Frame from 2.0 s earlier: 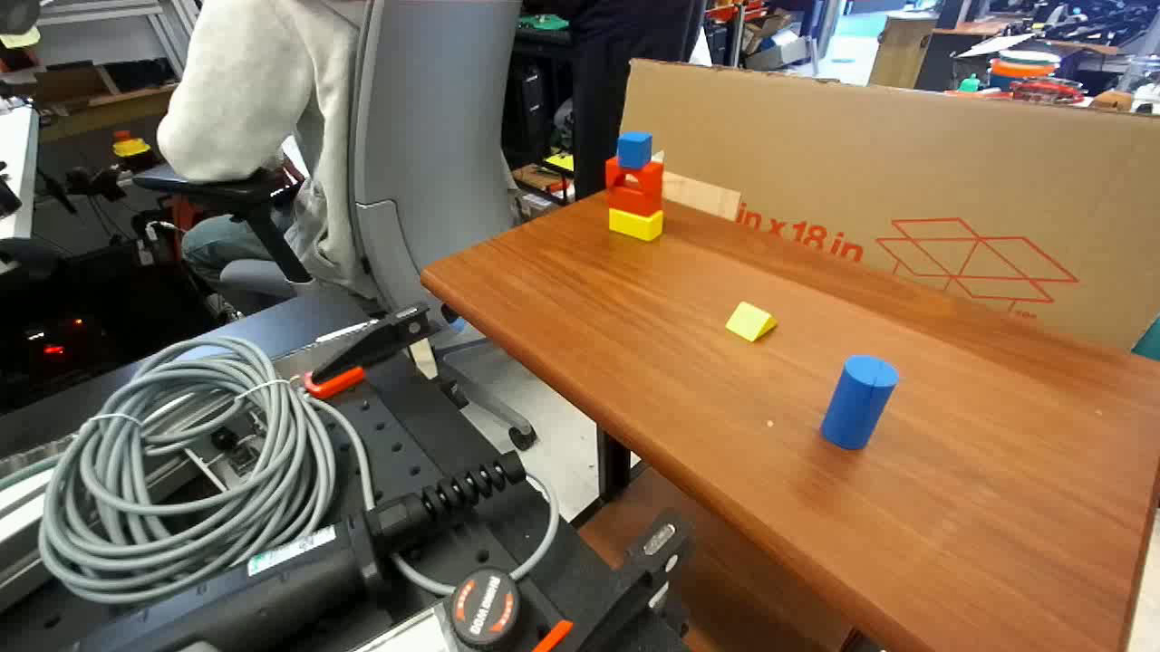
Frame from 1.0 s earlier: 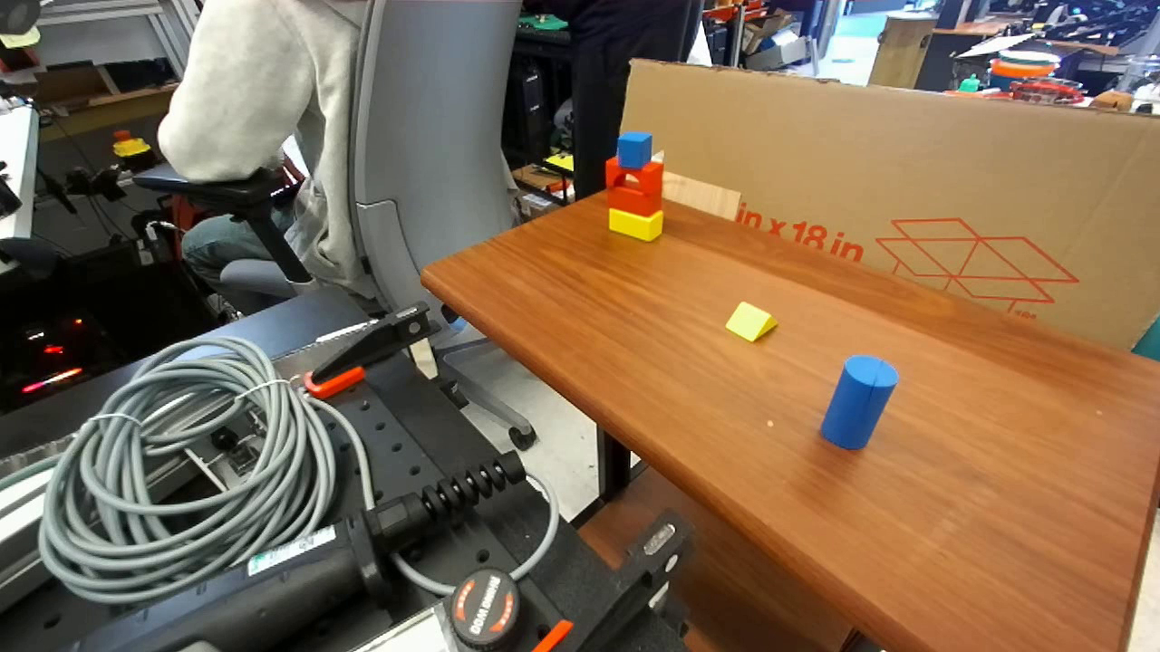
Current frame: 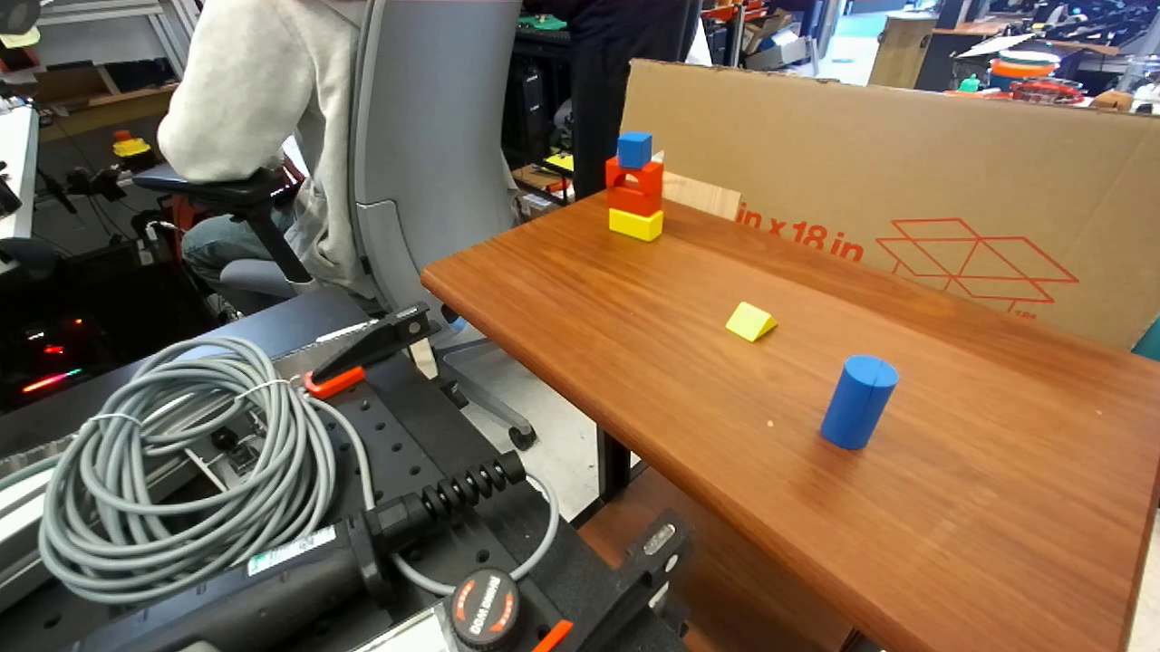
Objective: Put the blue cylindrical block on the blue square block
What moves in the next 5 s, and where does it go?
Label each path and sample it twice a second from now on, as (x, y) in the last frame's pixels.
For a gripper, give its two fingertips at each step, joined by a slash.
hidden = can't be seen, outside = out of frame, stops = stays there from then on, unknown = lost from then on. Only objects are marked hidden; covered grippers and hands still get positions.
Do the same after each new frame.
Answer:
gripper: outside outside outside outside outside outside (1090, 141)/(874, 119) (976, 276)/(815, 234) (935, 353)/(795, 300) (910, 397)/(780, 336) (888, 415)/(790, 362)

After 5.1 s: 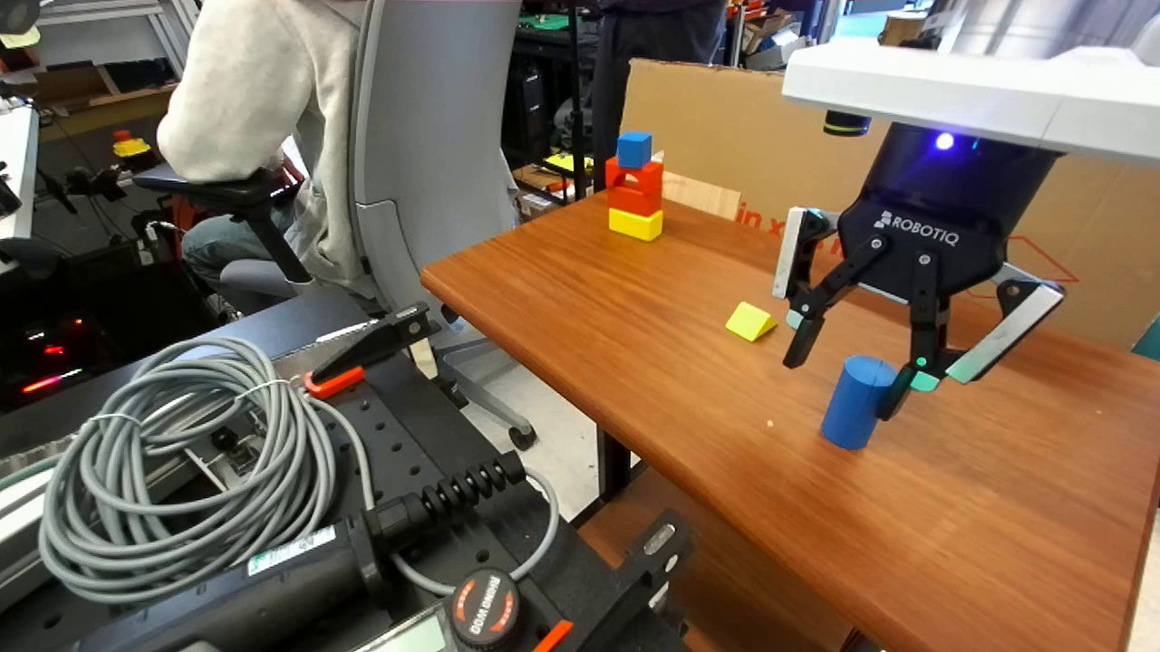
blue cylindrical block: (859, 402) (856, 394) (886, 245) (919, 87) hidden (694, 2) (687, 15) (673, 39) (660, 64) (651, 75) (643, 85)
gripper: (881, 414)/(794, 367) (871, 408)/(825, 383) (926, 314)/(876, 295) (951, 90)/(896, 89) outside outside outside (694, 34)/(660, 38) (682, 58)/(649, 62) (672, 70)/(640, 73) (664, 78)/(632, 80)

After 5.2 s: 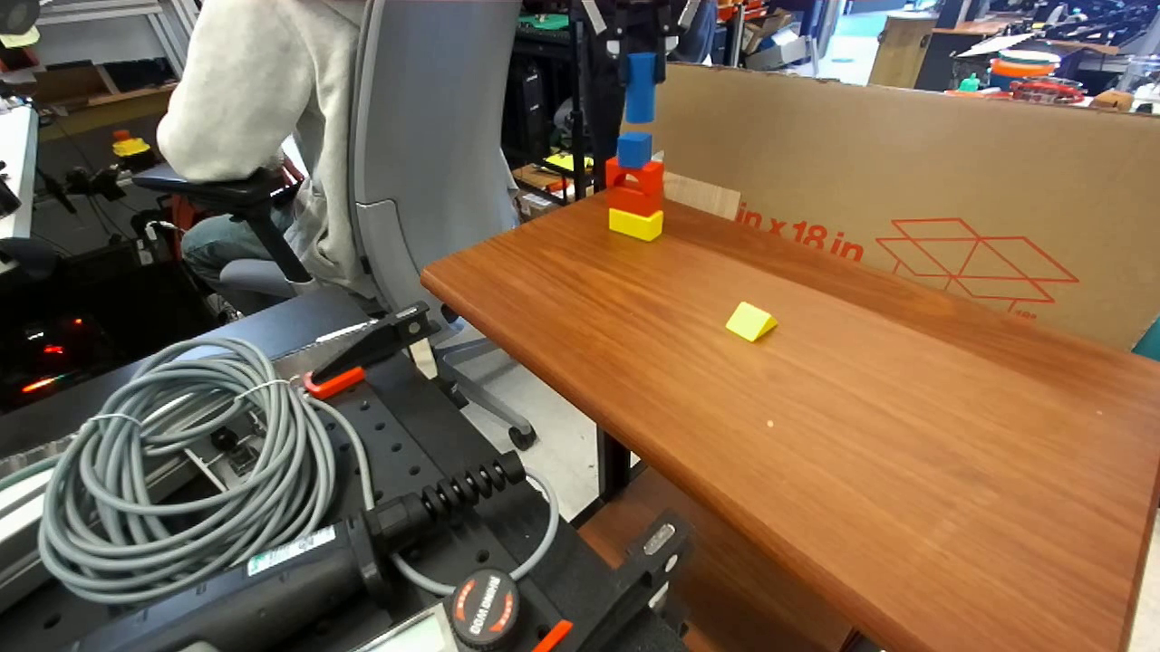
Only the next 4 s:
gripper: (662, 81)/(631, 83) (656, 98)/(625, 99) (653, 94)/(622, 95) (658, 87)/(627, 89) (664, 92)/(633, 96) (659, 95)/(629, 98) (676, 88)/(616, 94) (696, 53)/(612, 62) outside/(649, 6)

